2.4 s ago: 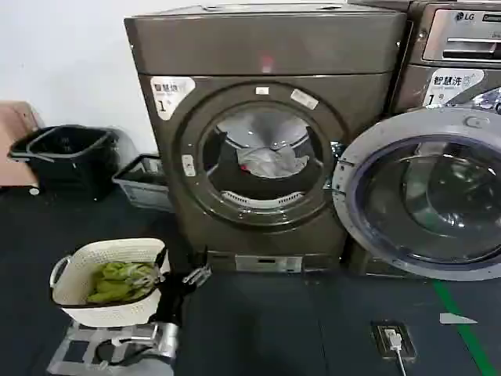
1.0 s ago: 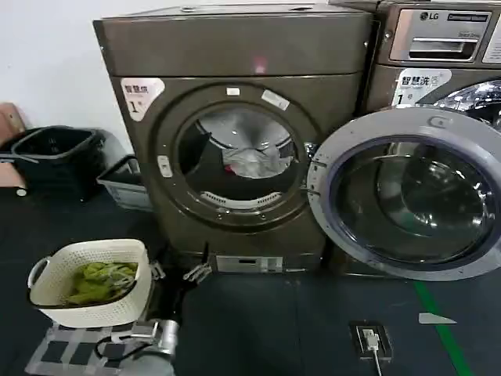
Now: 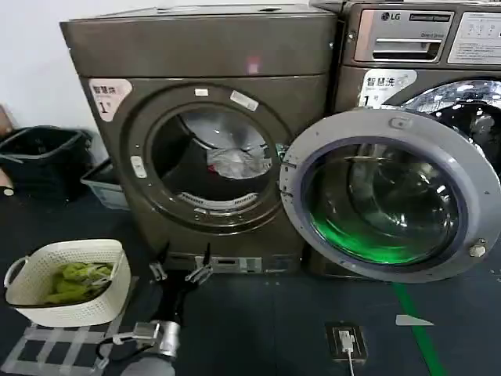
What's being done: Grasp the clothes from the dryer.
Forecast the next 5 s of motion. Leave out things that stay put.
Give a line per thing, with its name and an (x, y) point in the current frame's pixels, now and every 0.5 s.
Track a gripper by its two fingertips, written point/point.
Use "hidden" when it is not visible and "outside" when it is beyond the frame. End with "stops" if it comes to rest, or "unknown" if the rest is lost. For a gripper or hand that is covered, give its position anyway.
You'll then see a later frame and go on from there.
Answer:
light grey garment: (239, 163) (240, 164) (240, 170) (239, 175) (238, 181) (238, 186) (238, 193) (237, 201) (237, 212) (235, 227) hidden

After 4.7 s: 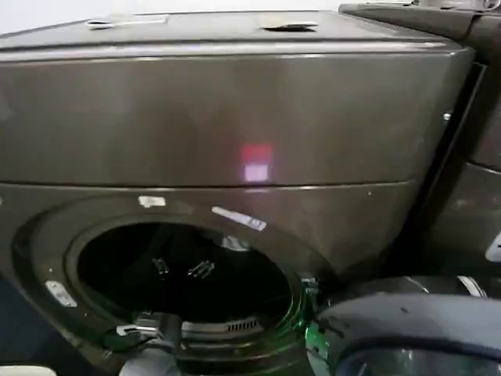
black two-finger gripper: (169, 238)/(209, 240) (171, 238)/(211, 240) (176, 229)/(214, 231) (196, 206)/(230, 209) (193, 199)/(224, 202) (189, 198)/(217, 201) (192, 204)/(218, 206) (199, 207)/(212, 208) (204, 206)/(208, 207) (200, 197)/(204, 198) (203, 198)/(208, 199)

